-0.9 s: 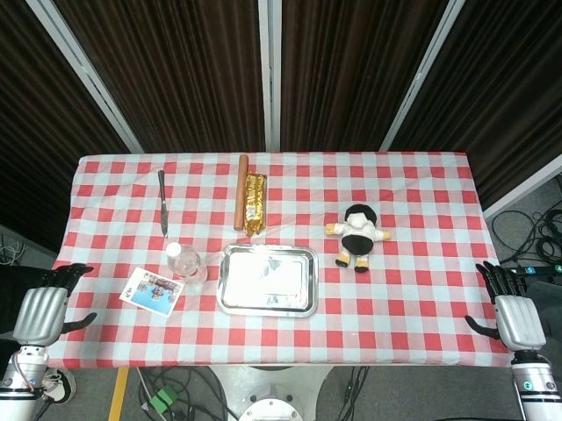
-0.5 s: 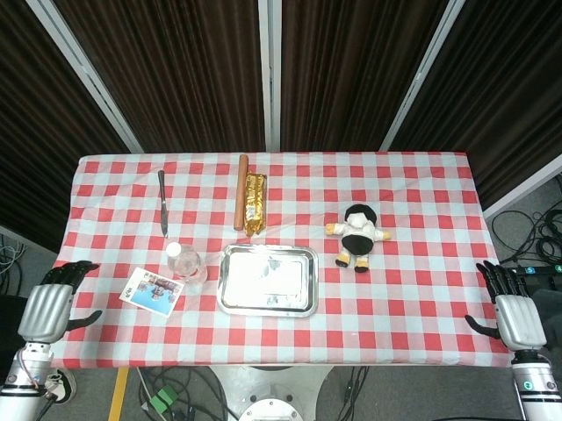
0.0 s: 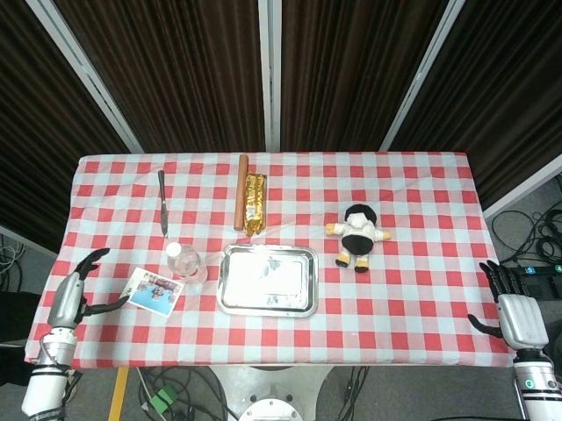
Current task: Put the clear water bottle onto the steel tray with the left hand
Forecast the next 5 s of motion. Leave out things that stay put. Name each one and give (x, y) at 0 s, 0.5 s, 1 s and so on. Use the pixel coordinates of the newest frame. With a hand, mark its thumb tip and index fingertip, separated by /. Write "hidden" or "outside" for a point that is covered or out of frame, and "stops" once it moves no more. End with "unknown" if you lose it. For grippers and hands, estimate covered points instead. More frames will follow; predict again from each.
clear water bottle: (187, 264) (187, 264) (187, 264) (187, 260) (186, 237) (186, 228) (206, 234) (202, 229) (184, 222) (205, 235) (239, 259)
left hand: (128, 296)/(109, 250) (165, 282)/(147, 240) (197, 275)/(185, 235) (205, 269)/(199, 246) (207, 247)/(200, 224) (209, 239)/(202, 218) (226, 244)/(221, 222) (222, 238)/(216, 217) (203, 227)/(197, 208) (224, 238)/(218, 220) (256, 263)/(251, 243)

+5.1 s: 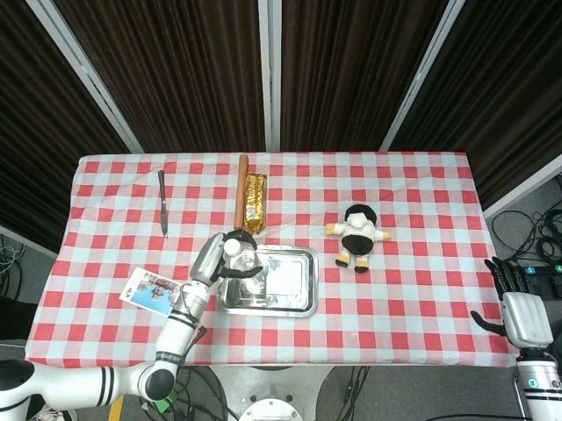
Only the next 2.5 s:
clear water bottle: (244, 264) (251, 274) (258, 275) stops
left hand: (262, 268)/(256, 247) (268, 279)/(263, 259) (272, 284)/(271, 253) (272, 272)/(268, 222) (234, 247)/(227, 191) (135, 276)/(135, 234)

